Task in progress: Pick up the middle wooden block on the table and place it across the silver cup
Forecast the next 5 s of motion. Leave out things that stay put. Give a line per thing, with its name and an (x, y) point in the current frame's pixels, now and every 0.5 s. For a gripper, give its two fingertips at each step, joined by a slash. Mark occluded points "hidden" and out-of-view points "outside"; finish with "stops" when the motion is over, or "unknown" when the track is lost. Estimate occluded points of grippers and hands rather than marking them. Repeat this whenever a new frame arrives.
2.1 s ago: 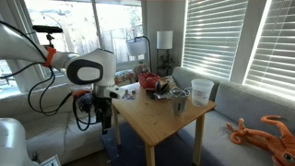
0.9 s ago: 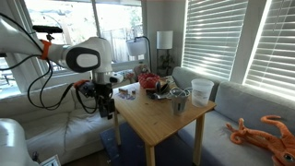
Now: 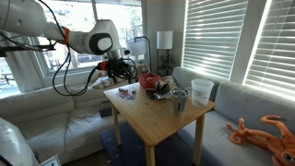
gripper: (130, 83)/(117, 83) (130, 83)/(117, 83) (130, 83)/(117, 84) (131, 83)/(118, 84) (133, 83)/(121, 84) (134, 85)/(122, 87) (132, 87)/(124, 89) (134, 88)/(125, 89) (135, 89)/(128, 91) stops

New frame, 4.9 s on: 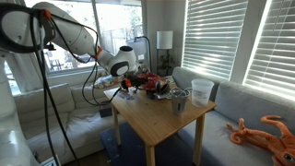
small wooden block: (135, 92) (135, 92) (134, 91) (134, 88) (135, 79) (146, 73) (166, 79) (176, 86) (179, 90) stops
gripper: (136, 90)/(129, 91) (138, 87)/(130, 89) (138, 89)/(130, 91) (135, 89)/(132, 90) (135, 80)/(131, 81) (147, 70)/(143, 71) (169, 76)/(164, 77) (179, 84)/(174, 85) (182, 89)/(175, 89) (175, 77)/(160, 78) (146, 75)/(131, 74)

